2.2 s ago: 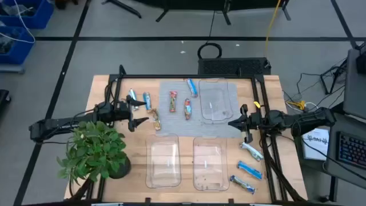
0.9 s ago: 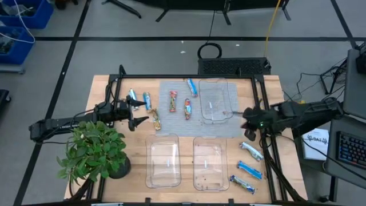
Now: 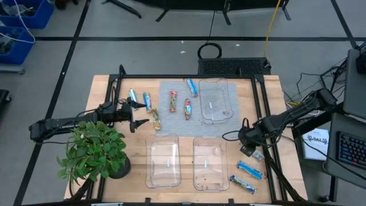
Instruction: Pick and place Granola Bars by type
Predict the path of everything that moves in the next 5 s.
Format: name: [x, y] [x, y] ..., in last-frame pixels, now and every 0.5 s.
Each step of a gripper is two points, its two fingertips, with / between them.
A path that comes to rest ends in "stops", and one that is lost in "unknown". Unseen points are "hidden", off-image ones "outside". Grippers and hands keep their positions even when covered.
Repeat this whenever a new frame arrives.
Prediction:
silver and green granola bar: [252, 151] [251, 150] [245, 149] [223, 149] [212, 160] [204, 162] [200, 161] stops
bright blue granola bar: [249, 170] [249, 170] [249, 170] [249, 170] [249, 170] [249, 170] [249, 170] [249, 170] [249, 170] [247, 162] [236, 153]
robot's right gripper: [249, 150]/[252, 147] [249, 151]/[251, 148] [237, 145]/[238, 144] [216, 150]/[216, 150] [207, 158]/[206, 155] [207, 162]/[204, 153] [237, 161]/[239, 153] [242, 169]/[245, 163] [244, 169]/[247, 165] [240, 160]/[240, 160] [230, 147]/[230, 147]

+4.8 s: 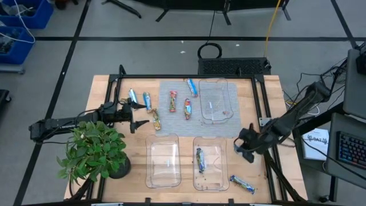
bright blue granola bar: [244, 151] [225, 156] [213, 168] [205, 175] [206, 176] [206, 176] [206, 176] [206, 176] [204, 176] stops
navy and green granola bar: [242, 184] [242, 184] [242, 184] [242, 184] [242, 184] [242, 184] [244, 181] [242, 178] [243, 169] [243, 161] [243, 161]
robot's right gripper: [238, 150]/[238, 150] [217, 154]/[217, 154] [209, 169]/[208, 166] [221, 183]/[219, 174] [235, 193]/[235, 193] [238, 192]/[238, 192] [242, 188]/[242, 188] [240, 172]/[240, 172] [233, 159]/[233, 159] [235, 163]/[236, 159] [242, 156]/[245, 153]

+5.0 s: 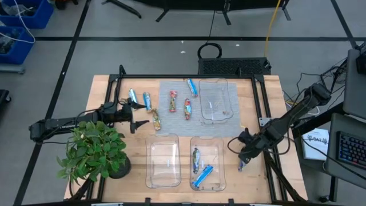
navy and green granola bar: [243, 161] [243, 161] [241, 164] [239, 164] [240, 164] [238, 156] [234, 144] [212, 152] [206, 151] [206, 155] [207, 158]
robot's right gripper: [242, 156]/[245, 153] [246, 151]/[249, 148] [244, 153]/[248, 151] [236, 155]/[240, 152] [234, 156]/[238, 153] [232, 152]/[233, 152] [230, 137]/[230, 137] [206, 148]/[206, 148] [204, 152]/[203, 147] [216, 141]/[215, 133] [227, 123]/[228, 116]

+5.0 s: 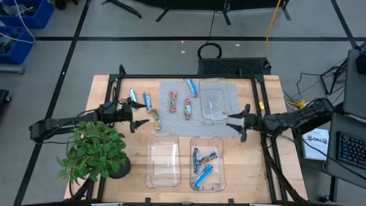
red, green and blue granola bar: [173, 101] [173, 101] [173, 101] [173, 101] [173, 101] [173, 101] [179, 98] [194, 91] [209, 88] [214, 98] [214, 105]
robot's left gripper: [148, 106]/[150, 120] [148, 107]/[150, 120] [147, 104]/[151, 115] [156, 89]/[166, 97] [168, 94]/[179, 101] [164, 99]/[176, 104] [170, 105]/[174, 107] [179, 98]/[179, 98] [207, 92]/[207, 92] [210, 95]/[211, 98] [198, 91]/[203, 98]
robot's right gripper: [227, 123]/[228, 116] [228, 120]/[229, 114] [228, 115]/[229, 111] stops

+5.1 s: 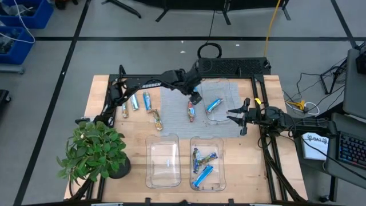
red and blue granola bar: [191, 112] [191, 112] [191, 112] [190, 110] [189, 108] [195, 103] [207, 97] [213, 98] [213, 95] stops
robot's left gripper: [190, 89]/[196, 96] [184, 99]/[190, 104] [187, 105]/[193, 109] [186, 107]/[190, 109] [188, 107]/[188, 108] [192, 99]/[192, 99] [209, 91]/[209, 91] [212, 94]/[212, 94] [205, 90]/[208, 93] [186, 80]/[192, 83] [186, 82]/[192, 84]

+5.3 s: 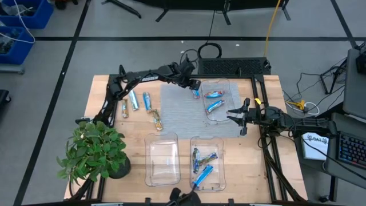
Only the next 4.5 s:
robot's left gripper: [189, 84]/[195, 86] [193, 89]/[195, 89] [195, 91]/[195, 91] [198, 94]/[198, 94] [212, 78]/[212, 78] [206, 48]/[206, 48] [189, 63]/[189, 63] [186, 77]/[186, 77] [192, 86]/[192, 86] [190, 85]/[190, 85]

